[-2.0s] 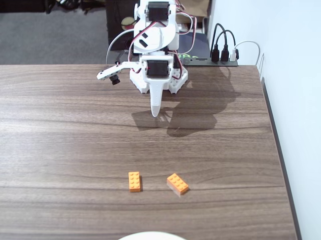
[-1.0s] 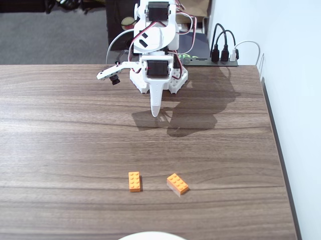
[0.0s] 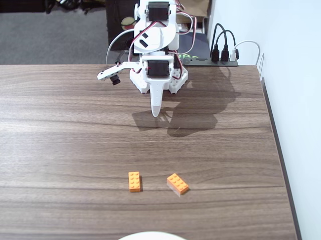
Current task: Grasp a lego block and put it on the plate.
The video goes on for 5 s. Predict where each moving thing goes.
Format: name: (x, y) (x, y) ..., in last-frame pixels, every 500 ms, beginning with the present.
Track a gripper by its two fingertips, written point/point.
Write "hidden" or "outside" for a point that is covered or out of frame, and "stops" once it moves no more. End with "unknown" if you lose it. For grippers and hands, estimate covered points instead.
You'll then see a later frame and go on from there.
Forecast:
gripper: (155, 116)/(155, 116) (155, 116)/(155, 116) (154, 121)/(154, 121) (148, 124)/(148, 124) (148, 134)/(148, 134) (151, 151)/(151, 151) (166, 161)/(166, 161) (169, 163)/(175, 162) (167, 168)/(185, 165) (165, 178)/(182, 175) (165, 187)/(182, 184)

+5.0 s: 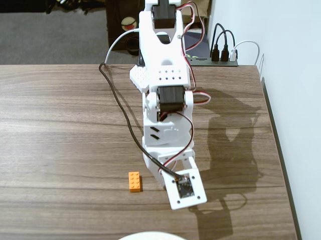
orange lego brick: hidden (174, 190) hidden (122, 208) (132, 223) (142, 237) hidden hidden hidden hidden hidden
gripper: (165, 187)/(182, 184) (166, 190)/(173, 189) (161, 186)/(169, 186) (119, 193)/(128, 195) (131, 233)/(139, 234) outside outside outside (140, 237)/outside (145, 181)/(146, 181) (150, 147)/(150, 147)

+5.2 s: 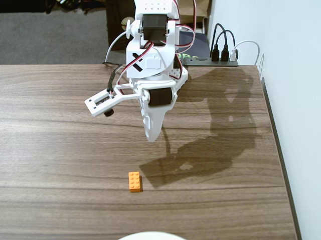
gripper: (151, 141)/(151, 141) (152, 130)/(152, 131) (152, 121)/(152, 121) (154, 119)/(154, 119) stops

